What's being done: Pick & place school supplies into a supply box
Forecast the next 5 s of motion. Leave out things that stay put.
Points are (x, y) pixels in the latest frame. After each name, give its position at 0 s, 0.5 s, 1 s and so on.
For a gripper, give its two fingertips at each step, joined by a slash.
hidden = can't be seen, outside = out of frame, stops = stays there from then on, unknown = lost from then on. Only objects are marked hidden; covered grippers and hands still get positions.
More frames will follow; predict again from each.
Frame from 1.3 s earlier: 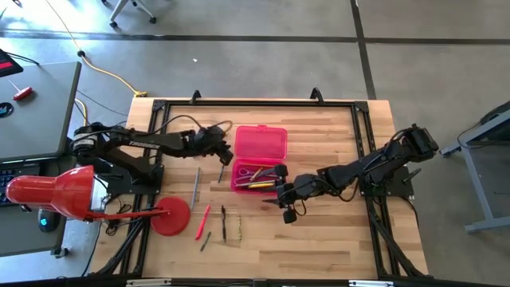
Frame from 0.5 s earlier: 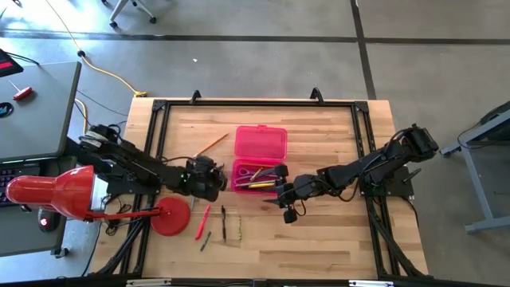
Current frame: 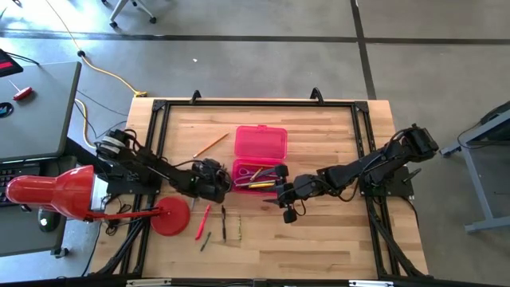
robot's left gripper: (221, 167)/(227, 169) (220, 166)/(225, 169) (220, 166)/(226, 168) (220, 167)/(226, 169) (223, 167)/(224, 168) (225, 166)/(226, 167) (252, 167)/(253, 168) (255, 164)/(258, 166) (249, 152)/(254, 158) (208, 134)/(214, 139) (216, 132)/(221, 138)
robot's right gripper: (263, 200)/(263, 195) (263, 200)/(262, 195) (263, 200)/(262, 195) (263, 200)/(263, 195) (263, 201)/(263, 195) (264, 201)/(264, 195) (265, 201)/(265, 195) (273, 202)/(274, 197) stops

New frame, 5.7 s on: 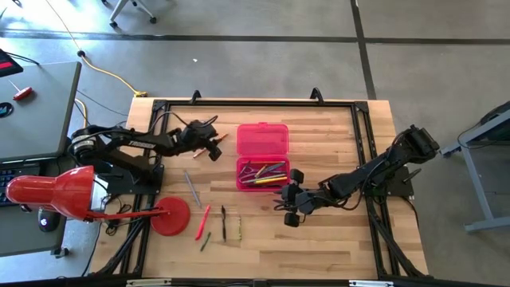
orange pencil: (210, 146) (210, 146) (210, 146) (210, 146) (211, 146) (212, 145) (214, 146) (224, 149) (243, 156) (262, 164) (263, 164)
robot's left gripper: (219, 133)/(223, 139) (219, 134)/(222, 139) (219, 134)/(223, 139) (220, 134)/(224, 138) (219, 135)/(222, 138) (222, 137)/(223, 137) (226, 132)/(226, 132) (235, 132)/(235, 132) (259, 152)/(259, 153) (281, 164)/(281, 165) (278, 166)/(279, 170)
robot's right gripper: (274, 200)/(275, 195) (273, 200)/(274, 195) (273, 200)/(274, 195) (273, 201)/(274, 195) (273, 201)/(274, 195) (273, 201)/(274, 195) (273, 201)/(274, 195) (273, 201)/(274, 195) (274, 207)/(275, 201) (282, 223)/(282, 218) (282, 223)/(283, 217)

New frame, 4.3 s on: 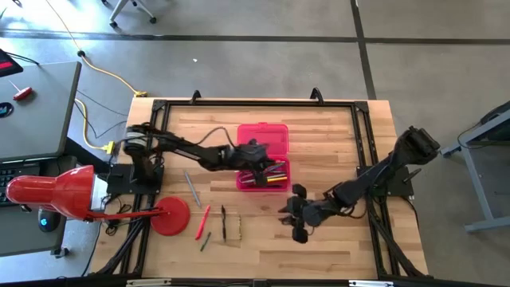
robot's left gripper: (275, 162)/(275, 162) (282, 165)/(283, 167) (280, 163)/(281, 168) (275, 163)/(275, 169) (244, 174)/(244, 180) (223, 161)/(225, 167) (221, 160)/(223, 166) (221, 163)/(222, 169) (221, 162)/(223, 167) (221, 161)/(223, 167) (203, 163)/(206, 168)
robot's right gripper: (279, 220)/(279, 214) (282, 223)/(283, 217) (282, 223)/(283, 217) (281, 223)/(281, 217) (264, 230)/(263, 224) (246, 233)/(243, 227) (240, 240)/(236, 236) (242, 236)/(238, 233) (247, 234)/(247, 234) (258, 184)/(258, 184) (264, 177)/(264, 174)

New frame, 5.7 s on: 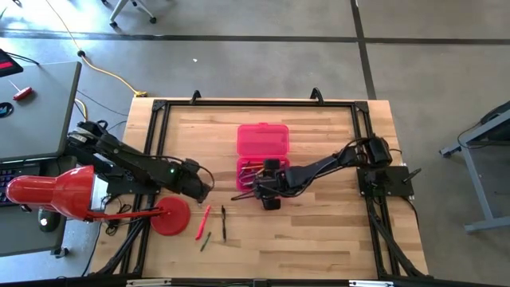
silver-blue pen: (193, 189) (193, 189) hidden hidden hidden hidden hidden hidden (202, 184) (203, 184) (209, 182)
robot's left gripper: (192, 181)/(196, 184) (186, 182)/(191, 183) (189, 180)/(194, 181) (191, 179)/(196, 180) (200, 182)/(205, 184) (211, 184)/(214, 188) (206, 180)/(210, 182) (198, 176)/(203, 178) (201, 173)/(206, 174) (204, 172)/(208, 173) (219, 170)/(221, 171)
robot's right gripper: (264, 186)/(264, 180) (263, 184)/(263, 178) (259, 179)/(260, 172) (262, 194)/(263, 187) (270, 222)/(270, 214) (274, 230)/(274, 222) stops

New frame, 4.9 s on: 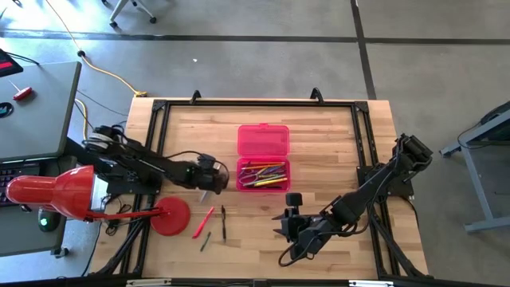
silver-blue pen: (209, 183) (211, 182) (217, 178) (218, 177) (218, 174) (232, 176) (250, 176) (261, 175) stops
robot's left gripper: (216, 171)/(218, 172) (220, 167)/(225, 169) (218, 165)/(222, 167) (220, 165)/(221, 166) (224, 166)/(224, 166) (244, 167)/(245, 168) (263, 170)/(264, 171) (274, 166)/(275, 170) (273, 166)/(275, 171) (265, 157)/(267, 162) (259, 160)/(261, 165)
robot's right gripper: (274, 229)/(274, 221) (274, 229)/(274, 221) (275, 229)/(274, 221) (275, 229)/(274, 221) (275, 229)/(275, 221) (275, 229)/(275, 221) (276, 233)/(275, 225) (278, 244)/(276, 236) stops

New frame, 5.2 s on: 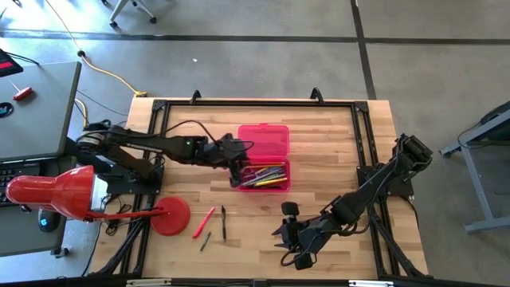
red pen: (204, 222) (204, 222) (204, 222) (204, 222) (203, 222) hidden hidden hidden (217, 191) (217, 191) (216, 187)
robot's left gripper: (250, 160)/(252, 165) (217, 183)/(219, 188) (203, 208)/(206, 212) (209, 212)/(211, 216) (210, 211)/(212, 215) (217, 201)/(217, 202) (221, 185)/(222, 186) (223, 181)/(226, 185) (221, 178)/(224, 181) (222, 178)/(224, 179) (229, 172)/(230, 173)

